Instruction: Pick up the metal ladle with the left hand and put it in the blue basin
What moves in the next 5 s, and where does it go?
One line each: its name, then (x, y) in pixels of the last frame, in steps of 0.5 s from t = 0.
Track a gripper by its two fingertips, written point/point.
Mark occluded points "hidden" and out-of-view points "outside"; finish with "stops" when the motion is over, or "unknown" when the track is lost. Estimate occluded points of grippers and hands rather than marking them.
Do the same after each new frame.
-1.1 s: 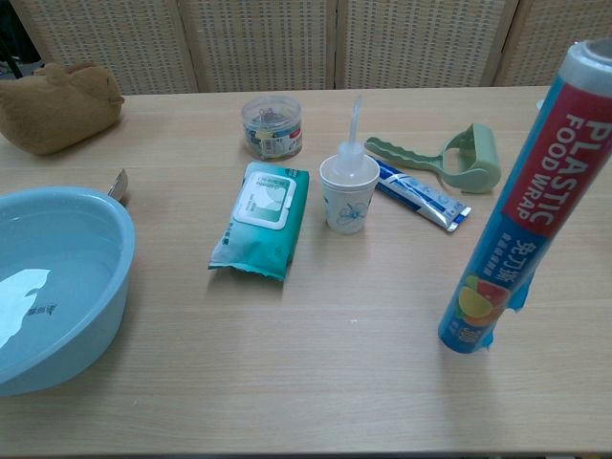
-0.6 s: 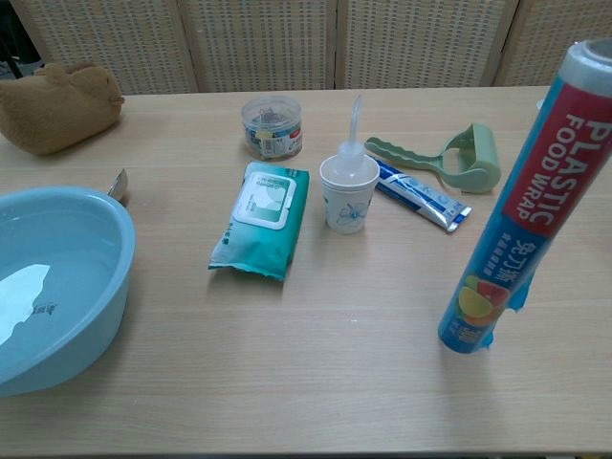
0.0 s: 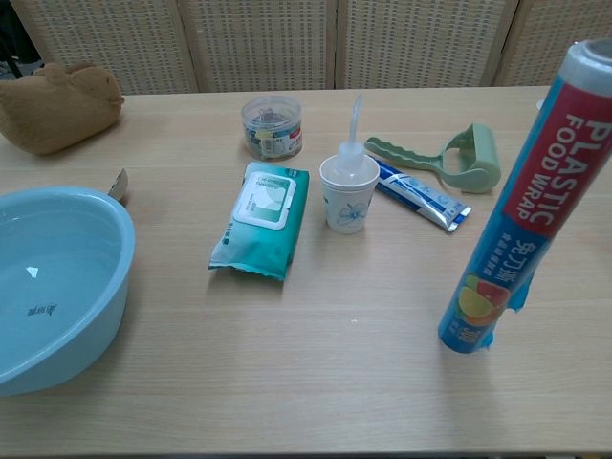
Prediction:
metal ladle: (80, 196) (80, 196) (80, 196) (80, 196) (81, 196) (83, 188) (77, 176) (55, 141) (38, 122) (37, 185) (47, 253)
black robot gripper: outside outside (1, 183)/(0, 225) (5, 193)/(0, 222) (10, 198)/(3, 211) (11, 181)/(7, 189) outside outside outside outside outside

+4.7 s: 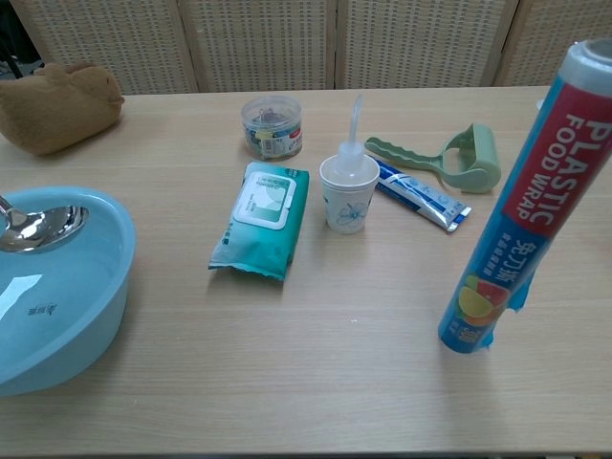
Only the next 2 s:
metal ladle: (38, 226) (54, 271) (56, 283) (63, 260) (50, 215)

